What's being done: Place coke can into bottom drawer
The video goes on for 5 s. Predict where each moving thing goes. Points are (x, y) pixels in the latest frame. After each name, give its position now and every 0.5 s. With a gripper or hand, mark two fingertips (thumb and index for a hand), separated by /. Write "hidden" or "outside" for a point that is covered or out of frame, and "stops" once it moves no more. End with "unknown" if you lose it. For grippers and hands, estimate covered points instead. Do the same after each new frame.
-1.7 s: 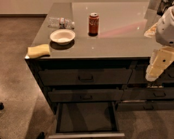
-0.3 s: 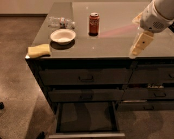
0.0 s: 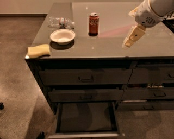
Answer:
robot gripper: (124, 47)/(130, 14) (122, 47)/(127, 15) (116, 46)/(124, 16) (108, 43)/(121, 16) (103, 37)/(118, 12) (97, 31)/(115, 9) (93, 27)/(112, 7) (91, 24)/(109, 5) (88, 23)/(107, 5) (83, 23)/(104, 7) (81, 22)/(103, 10)

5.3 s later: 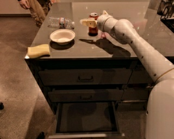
red coke can: (94, 24) (93, 24) (94, 23) (96, 19) (100, 14) (102, 21) (102, 32) (106, 41) (109, 61) (106, 68) (102, 85)
robot gripper: (81, 22)/(104, 12) (86, 19)/(99, 14) (89, 17)/(98, 13) (91, 14)/(100, 9) (95, 9)/(103, 2) (96, 17)/(105, 9) (97, 29)/(104, 20) (101, 38)/(107, 28) (106, 61)/(110, 49) (102, 67)/(106, 55) (99, 86)/(103, 73)
human hand: (29, 7)/(27, 9) (27, 8)/(25, 10) (27, 9)/(25, 11) (27, 9)/(26, 11) stops

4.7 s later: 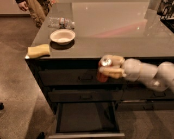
red coke can: (104, 70) (100, 92) (98, 101) (98, 103) (100, 108) (102, 112) (99, 114) (97, 118) (96, 119) (96, 119) (95, 120)
robot gripper: (100, 69)/(105, 57) (98, 94)/(101, 81) (97, 103)/(99, 91) (97, 105)/(99, 93) (98, 110)/(101, 99) (99, 114)/(102, 104) (97, 116)/(99, 107) (95, 120)/(96, 111) (94, 121)/(95, 112) (94, 122)/(95, 113) (94, 123)/(94, 112)

